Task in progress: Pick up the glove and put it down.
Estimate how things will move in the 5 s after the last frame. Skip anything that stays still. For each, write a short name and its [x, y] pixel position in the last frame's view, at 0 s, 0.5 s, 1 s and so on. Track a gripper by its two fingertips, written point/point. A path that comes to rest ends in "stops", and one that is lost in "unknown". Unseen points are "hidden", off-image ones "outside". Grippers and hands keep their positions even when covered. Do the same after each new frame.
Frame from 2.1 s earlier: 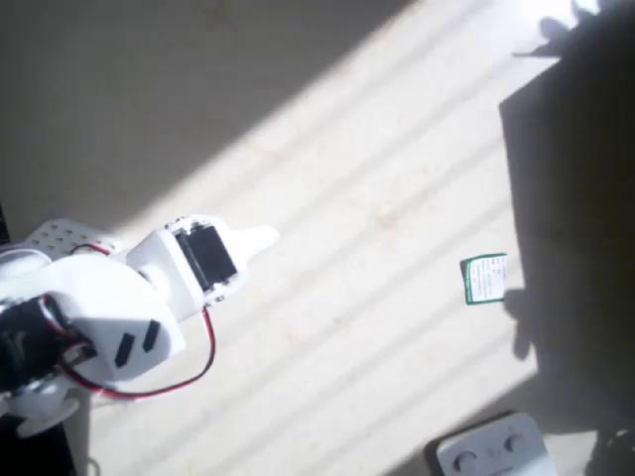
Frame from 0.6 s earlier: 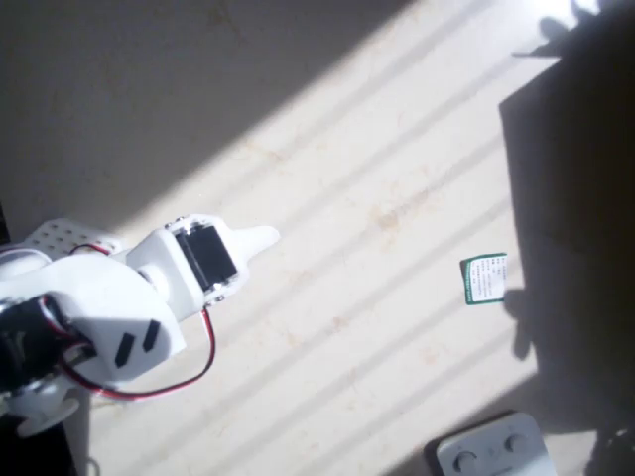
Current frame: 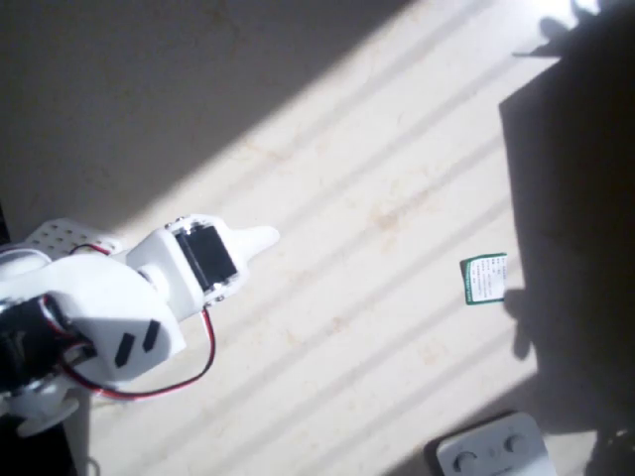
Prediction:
gripper: [269, 241]/[269, 240] [272, 240]/[272, 240] [303, 237]/[303, 237] [443, 76]/[443, 76] outside outside outside outside outside outside outside

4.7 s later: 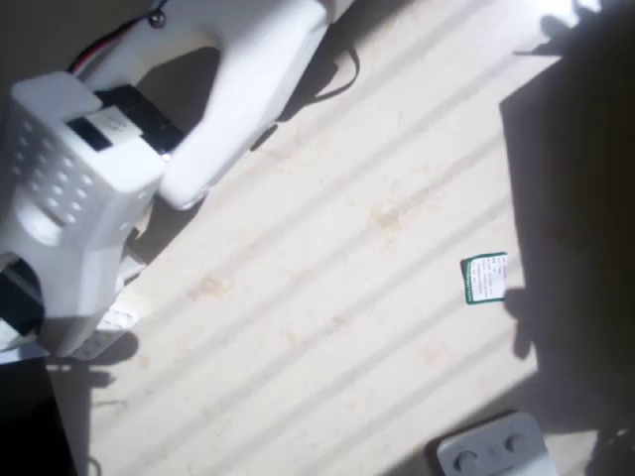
white fabric glove: hidden hidden hidden [589, 192] [565, 288] [543, 288] [540, 288] stops
gripper: outside outside outside [571, 241]/[580, 239] [536, 321]/[545, 320] [502, 310]/[510, 309] [488, 311]/[502, 307] [493, 315]/[551, 303] [525, 237]/[593, 210] [478, 157]/[536, 123] [477, 155]/[521, 131]

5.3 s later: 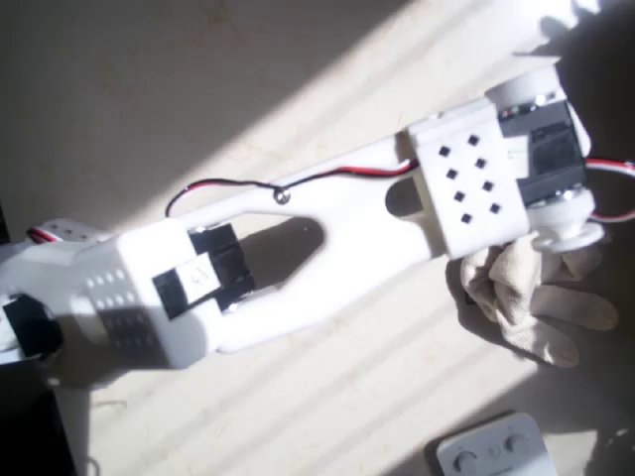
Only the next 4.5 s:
gripper: [485, 153]/[486, 152] [487, 160]/[487, 160] [496, 164]/[496, 164] [412, 231]/[412, 230] [322, 254]/[322, 254] [293, 255]/[293, 255] [292, 254]/[292, 254] [271, 256]/[271, 256] stops

